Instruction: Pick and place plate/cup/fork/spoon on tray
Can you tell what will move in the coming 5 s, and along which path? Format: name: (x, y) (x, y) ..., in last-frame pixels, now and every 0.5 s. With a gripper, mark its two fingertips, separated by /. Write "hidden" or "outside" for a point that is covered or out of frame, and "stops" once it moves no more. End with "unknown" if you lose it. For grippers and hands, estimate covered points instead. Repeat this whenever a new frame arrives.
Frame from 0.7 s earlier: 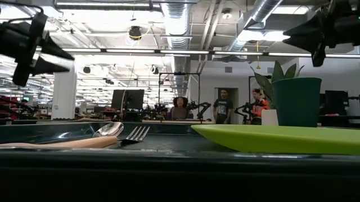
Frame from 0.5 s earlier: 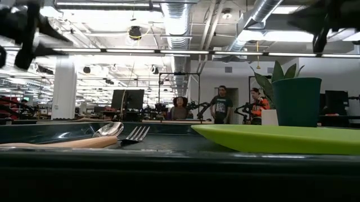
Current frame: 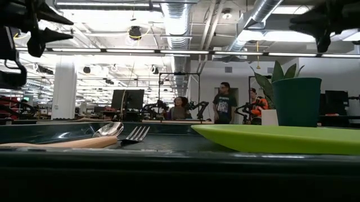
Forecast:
robot's left gripper: (73, 36)/(74, 25) (60, 18)/outside (50, 2)/outside outside outside outside outside outside outside (84, 18)/(70, 6) (90, 34)/(81, 24)
robot's right gripper: (291, 16)/(289, 24) (288, 22)/(287, 29) (287, 22)/(286, 30) (287, 27)/(286, 35) (290, 23)/(288, 31) (282, 43)/(278, 50) (292, 24)/(286, 32) (296, 38)/(289, 44) (289, 44)/(284, 50) stops

